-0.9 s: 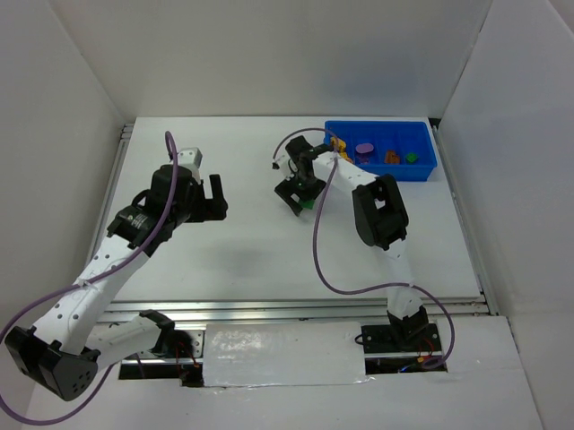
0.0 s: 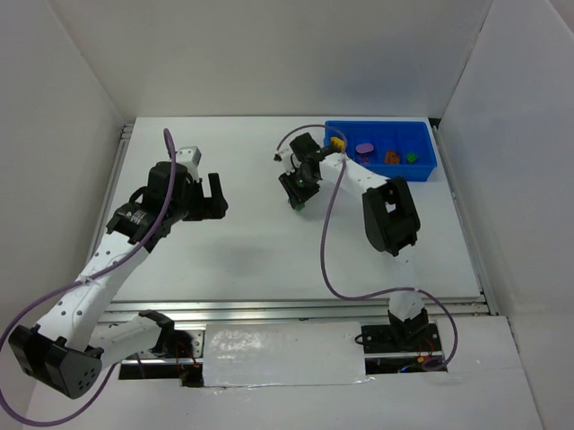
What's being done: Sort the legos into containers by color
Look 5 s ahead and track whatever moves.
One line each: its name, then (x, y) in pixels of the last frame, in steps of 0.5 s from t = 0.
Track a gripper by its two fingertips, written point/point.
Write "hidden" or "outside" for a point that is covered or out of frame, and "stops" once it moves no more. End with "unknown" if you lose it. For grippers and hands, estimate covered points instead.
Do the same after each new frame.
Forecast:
green lego brick: (299, 204) hidden hidden hidden hidden hidden hidden hidden hidden hidden (411, 158)
robot's right gripper: (294, 207)/(301, 201) (378, 104)/(390, 104) (412, 130)/(423, 132) (417, 131)/(428, 134) (414, 134)/(425, 137) (407, 136)/(418, 139) (396, 138)/(406, 141) (396, 139)/(407, 141) (405, 137)/(415, 140) (412, 144)/(422, 146) (405, 136)/(432, 143)

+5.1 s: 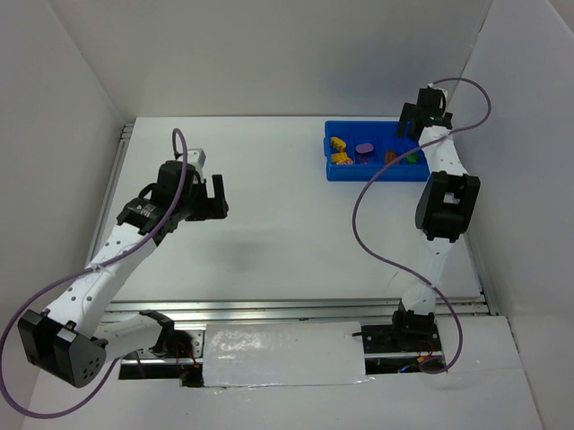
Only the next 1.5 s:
robot's left gripper: (196, 207)/(226, 206) (162, 201)/(195, 191) (124, 207)/(159, 191) (124, 233)/(158, 219)
robot's right gripper: (405, 135)/(432, 141) (378, 120)/(411, 127) (383, 170)/(417, 175) (388, 220)/(421, 222)

